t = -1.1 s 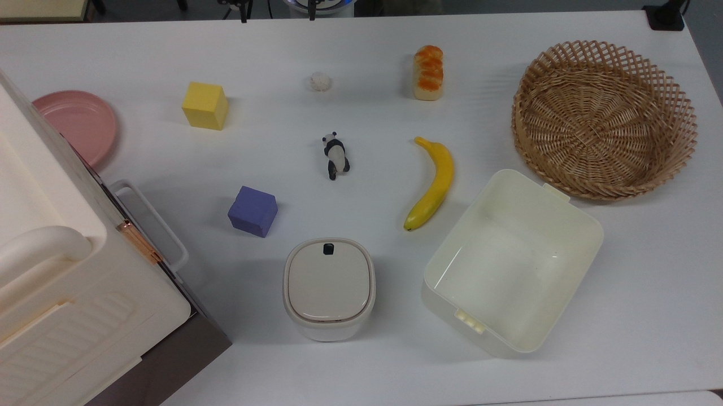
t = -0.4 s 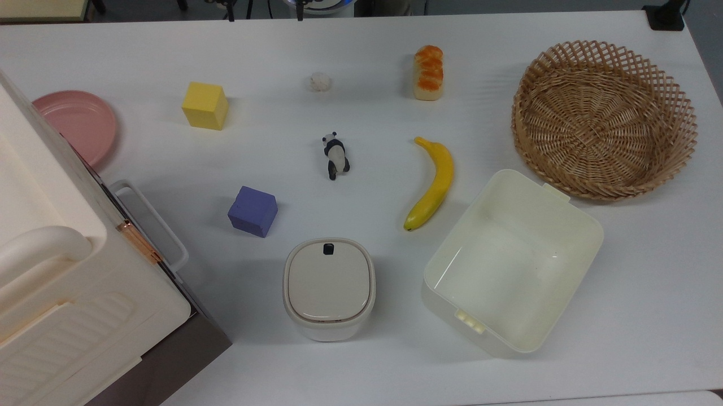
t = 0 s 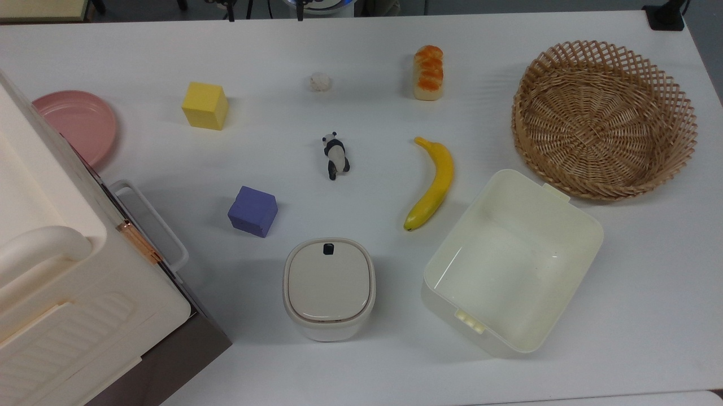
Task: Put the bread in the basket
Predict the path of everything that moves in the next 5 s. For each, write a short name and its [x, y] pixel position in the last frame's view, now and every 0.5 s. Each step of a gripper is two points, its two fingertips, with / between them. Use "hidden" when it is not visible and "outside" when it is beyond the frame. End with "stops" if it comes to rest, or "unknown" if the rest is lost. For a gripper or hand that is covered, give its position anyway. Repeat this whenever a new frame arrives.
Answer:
gripper: [235, 15]/[296, 15] [235, 16]/[297, 16] [237, 17]/[299, 16] [250, 30]/[309, 27] [266, 64]/[320, 59] [274, 81]/[326, 75] [276, 82]/[327, 76] [299, 81]/[349, 71] [361, 45]/[409, 37] [395, 47]/[439, 43] [409, 74]/[451, 70]

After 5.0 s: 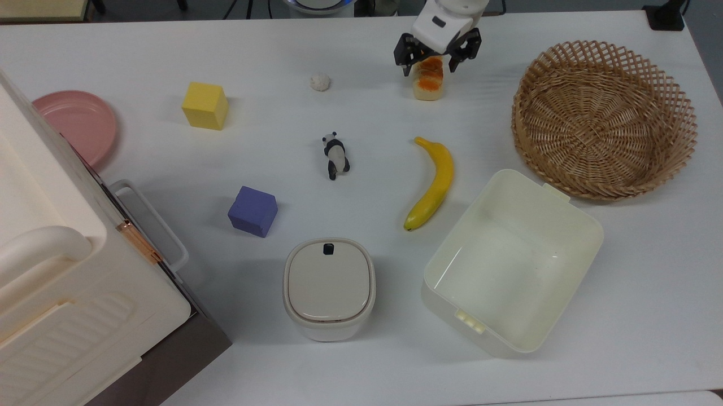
bread roll: [428, 73] [428, 73] [424, 68] [412, 51] [425, 26] [474, 6] [526, 29] [566, 75] [576, 116] stops
gripper: [409, 73]/[451, 70] [414, 79]/[446, 76] [419, 75]/[434, 74] [406, 52]/[420, 52] [393, 14]/[410, 13] [448, 2]/outside [518, 30]/[534, 26] [563, 78]/[582, 71] [558, 101]/[598, 89] [552, 57]/[600, 50] [437, 15]/[499, 16]

